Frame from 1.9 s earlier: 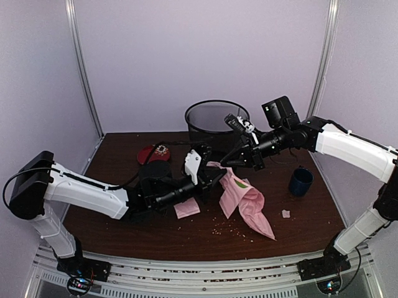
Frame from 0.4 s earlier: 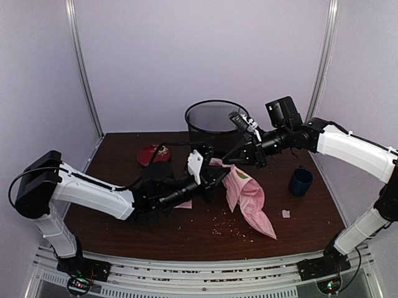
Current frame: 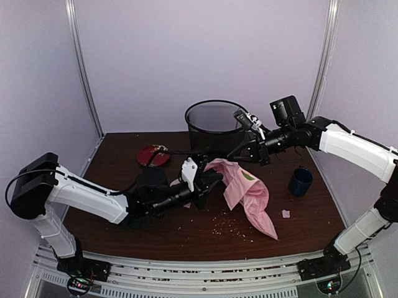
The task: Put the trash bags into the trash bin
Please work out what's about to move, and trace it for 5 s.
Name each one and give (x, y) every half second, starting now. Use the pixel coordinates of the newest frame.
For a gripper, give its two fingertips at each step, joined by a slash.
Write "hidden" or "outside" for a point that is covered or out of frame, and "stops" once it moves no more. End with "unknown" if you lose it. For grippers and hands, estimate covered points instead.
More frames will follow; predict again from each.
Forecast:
pink plastic trash bag: (240, 193) (241, 198) (247, 194) (245, 198) (244, 200) (247, 201) (242, 203) (241, 214) (244, 221) stops
robot's left gripper: (221, 176)/(221, 176) (227, 166)/(235, 175) (236, 168)/(236, 168) (222, 178)/(222, 178) (219, 174)/(226, 182) (239, 172)/(240, 173) (235, 171)/(235, 172) (224, 183)/(224, 184) (227, 189)/(227, 189) stops
robot's right gripper: (229, 158)/(229, 158) (229, 160)/(229, 160) (227, 164)/(227, 164) (234, 159)/(234, 159) (235, 160)/(235, 160) (229, 170)/(229, 170) (233, 165)/(233, 165) (242, 158)/(241, 155) (232, 176)/(230, 168) (227, 184)/(225, 176) (223, 180)/(223, 180)

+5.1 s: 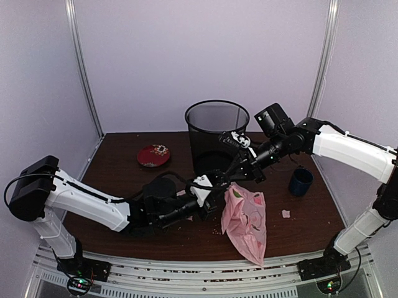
pink plastic trash bag: (243, 219) (240, 222) (242, 223) (241, 223) (241, 223) (239, 222) (238, 222) (237, 222) (234, 221) stops
robot's left gripper: (227, 186)/(227, 187) (221, 192)/(221, 192) (224, 194)/(224, 194) (225, 194)/(225, 194) (224, 194)/(225, 194) (218, 197)/(218, 197) (218, 198)/(218, 198) (220, 194)/(220, 194) (220, 191)/(220, 191) (211, 198)/(211, 199) (217, 195)/(217, 195)
robot's right gripper: (223, 180)/(223, 180) (229, 169)/(229, 168) (222, 185)/(220, 177) (222, 188)/(220, 182) (220, 188)/(220, 188) (227, 174)/(227, 174) (220, 188)/(218, 181) (217, 191)/(217, 190) (220, 184)/(220, 184) (225, 177)/(224, 172) (213, 191)/(212, 187)

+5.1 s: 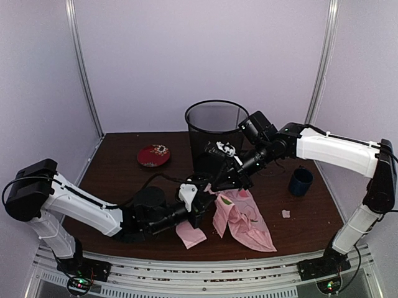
pink plastic trash bag: (233, 222) (229, 220) (230, 221) (232, 222) (232, 221) (234, 213) stops
robot's left gripper: (217, 195)/(217, 195) (207, 202)/(208, 202) (209, 200)/(209, 200) (214, 198)/(214, 198) (215, 197)/(215, 197) (200, 192)/(210, 204) (209, 195)/(209, 195) (215, 198)/(217, 200) (213, 189)/(217, 192) (213, 187)/(215, 188) (214, 186)/(217, 188)
robot's right gripper: (212, 189)/(212, 188) (222, 165)/(222, 165) (211, 188)/(211, 181) (211, 194)/(210, 189) (214, 196)/(213, 194) (216, 185)/(216, 185) (219, 189)/(219, 189) stops

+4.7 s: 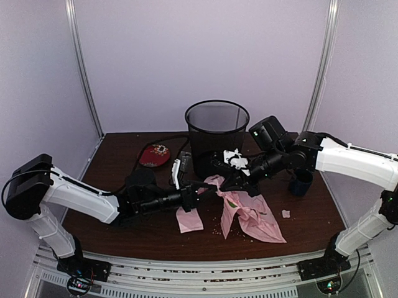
pink plastic trash bag: (236, 214) (236, 214) (233, 209) (231, 208) (231, 211) (229, 214) (228, 214) (223, 215) stops
robot's left gripper: (214, 186)/(216, 187) (216, 187)/(217, 188) (213, 189)/(213, 189) (207, 188)/(207, 188) (205, 187)/(205, 187) (207, 190)/(207, 190) (208, 191)/(208, 191) (204, 191)/(204, 191) (204, 185)/(204, 185) (201, 183)/(201, 183) (201, 181)/(201, 181)
robot's right gripper: (221, 189)/(221, 189) (220, 189)/(220, 189) (221, 185)/(221, 185) (225, 175)/(225, 175) (225, 175)/(226, 169) (215, 202)/(214, 193) (217, 195)/(217, 195) (224, 182)/(224, 174) (207, 190)/(209, 181) (205, 189)/(210, 182) (201, 188)/(205, 181)

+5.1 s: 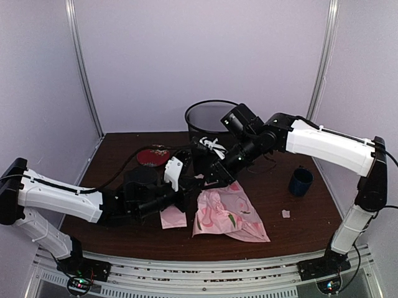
pink plastic trash bag: (222, 214) (222, 211) (221, 210) (218, 212) (218, 212) (219, 212) (219, 213) (222, 206) (223, 197) (220, 203) (221, 199)
robot's left gripper: (201, 180)/(201, 180) (198, 177)/(198, 177) (198, 176)/(198, 177) (195, 182)/(195, 182) (195, 181)/(195, 181) (196, 181)/(196, 181) (195, 179)/(195, 180) (183, 174)/(194, 181) (189, 177)/(196, 181) (199, 179)/(205, 179) (202, 183)/(206, 183)
robot's right gripper: (201, 187)/(205, 182) (203, 186)/(206, 182) (206, 184)/(206, 184) (215, 174)/(215, 173) (204, 188)/(207, 183) (202, 189)/(206, 183) (200, 186)/(202, 182) (208, 178)/(208, 178) (216, 169)/(216, 169) (211, 176)/(211, 176) (210, 175)/(210, 175)

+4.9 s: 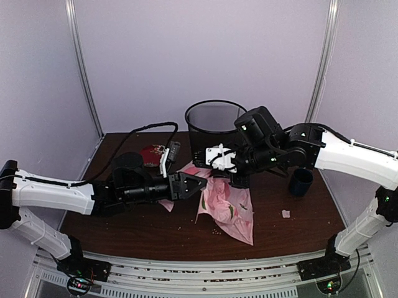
pink plastic trash bag: (221, 201) (221, 193) (223, 181) (224, 195) (225, 204) (225, 205) (228, 206) (229, 207) (223, 196) (218, 179) (226, 192)
robot's left gripper: (201, 182)/(206, 182) (203, 184)/(203, 184) (192, 184)/(192, 184) (203, 186)/(203, 186) (206, 187)/(206, 187) (202, 189)/(202, 189) (207, 192)/(207, 192) (208, 191)/(208, 191) (202, 193)/(202, 193) (184, 210)/(184, 210) (169, 198)/(188, 208)
robot's right gripper: (210, 175)/(210, 175) (209, 173)/(209, 173) (220, 170)/(222, 161) (200, 187)/(206, 173) (202, 178)/(206, 174) (224, 151)/(224, 150) (206, 179)/(212, 173) (206, 185)/(209, 181) (212, 171)/(212, 171) (246, 136)/(246, 136) (242, 152)/(242, 152)

